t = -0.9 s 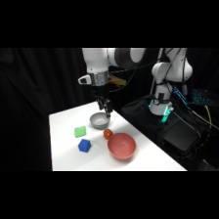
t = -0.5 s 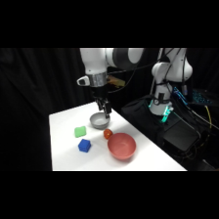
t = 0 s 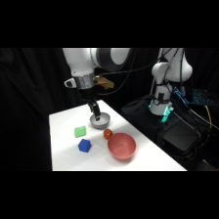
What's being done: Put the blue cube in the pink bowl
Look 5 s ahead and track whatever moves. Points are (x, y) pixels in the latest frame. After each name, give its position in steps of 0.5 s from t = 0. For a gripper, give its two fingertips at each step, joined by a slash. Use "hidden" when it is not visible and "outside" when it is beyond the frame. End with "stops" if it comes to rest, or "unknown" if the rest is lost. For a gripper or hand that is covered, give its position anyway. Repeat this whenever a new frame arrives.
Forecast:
blue cube: (85, 146) (85, 146) (85, 146) (85, 146) (85, 146) (85, 146) (85, 146) (84, 146) (84, 146) (83, 140) (83, 128)
gripper: (93, 111)/(98, 119) (82, 114)/(83, 123) (79, 121)/(76, 131) (80, 129)/(75, 140) (86, 132)/(81, 144) (87, 134)/(82, 146) (88, 137)/(83, 148) (87, 140)/(83, 150) (86, 143)/(83, 149) (84, 138)/(82, 144) (83, 124)/(81, 129)

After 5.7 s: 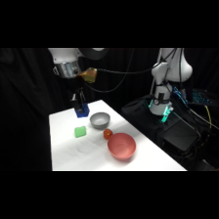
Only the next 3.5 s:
blue cube: (82, 111) (93, 114) (105, 119) (115, 125) (120, 131) (121, 136) (121, 141) (121, 145)
gripper: (84, 108)/(83, 113) (93, 111)/(93, 116) (105, 116)/(107, 121) (114, 121)/(117, 127) (120, 127)/(123, 132) (119, 134)/(123, 140) (118, 136)/(124, 145) (116, 133)/(124, 143)

